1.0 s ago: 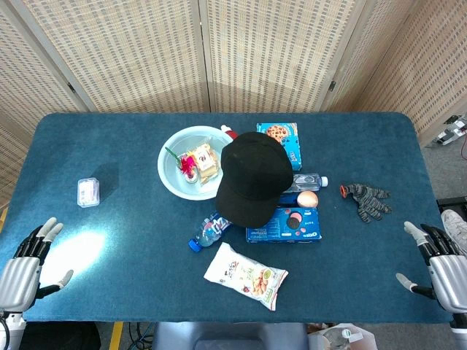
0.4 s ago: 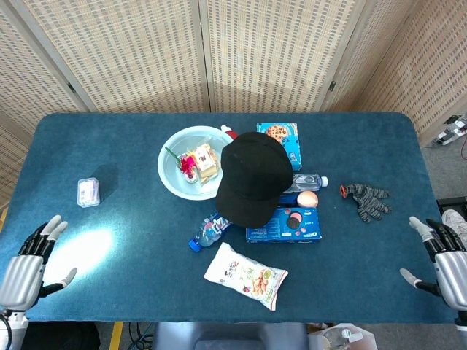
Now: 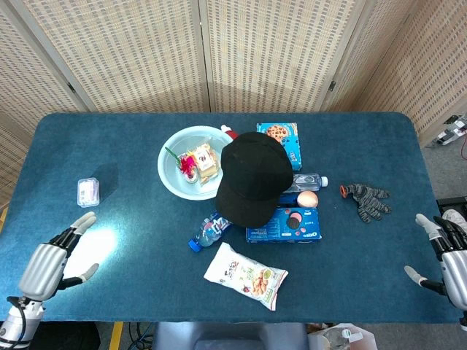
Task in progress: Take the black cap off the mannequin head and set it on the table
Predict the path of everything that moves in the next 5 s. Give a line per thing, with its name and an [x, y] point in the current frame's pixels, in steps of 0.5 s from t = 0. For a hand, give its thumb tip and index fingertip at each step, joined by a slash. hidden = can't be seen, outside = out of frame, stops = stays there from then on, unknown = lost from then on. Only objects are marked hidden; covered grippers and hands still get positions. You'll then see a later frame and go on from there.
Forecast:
black baseball cap: [253, 179] [253, 179] [253, 179] [253, 179] [253, 179] [253, 179] [254, 178] [257, 175] [259, 167] [253, 143] [218, 131]
left robot hand: [97, 265]/[95, 218] [155, 257]/[169, 218] [194, 246]/[209, 225] [212, 233]/[225, 213] [226, 229]/[238, 212] [232, 224]/[241, 210] [232, 221]/[241, 208] [237, 217]/[244, 204] [245, 202]/[250, 191] [237, 166]/[238, 156] [195, 143]/[196, 133]
right robot hand: [406, 268]/[417, 216] [401, 268]/[410, 215] [398, 268]/[407, 215] [401, 267]/[410, 215] [405, 268]/[415, 216] [408, 268]/[420, 216] [410, 268]/[421, 216] [411, 268]/[424, 216] stops

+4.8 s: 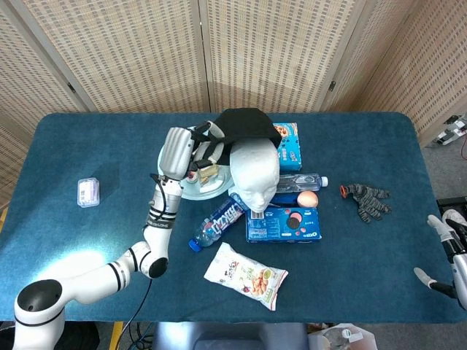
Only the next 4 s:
black baseball cap: [243, 133] [190, 130] [150, 135] [139, 152] [126, 168] [116, 184] [123, 193] [125, 199] [126, 201]
pink artificial flower: [185, 163] [185, 163] [183, 164] [183, 166] [187, 170] [188, 177] [184, 178] [188, 177] [189, 176]
left robot hand: [222, 146]/[223, 136] [165, 140]/[165, 130] [124, 146]/[124, 136] [112, 174]/[113, 166] [101, 187]/[102, 179] [97, 199]/[98, 191] [113, 222]/[116, 213] [117, 240]/[124, 219] [112, 252]/[124, 208]
right robot hand: [416, 269]/[430, 217] [411, 268]/[423, 216] [405, 267]/[416, 215] [401, 266]/[411, 214] [399, 266]/[408, 214] [397, 266]/[405, 214] [398, 267]/[406, 214] [399, 267]/[408, 214] [401, 266]/[410, 214]

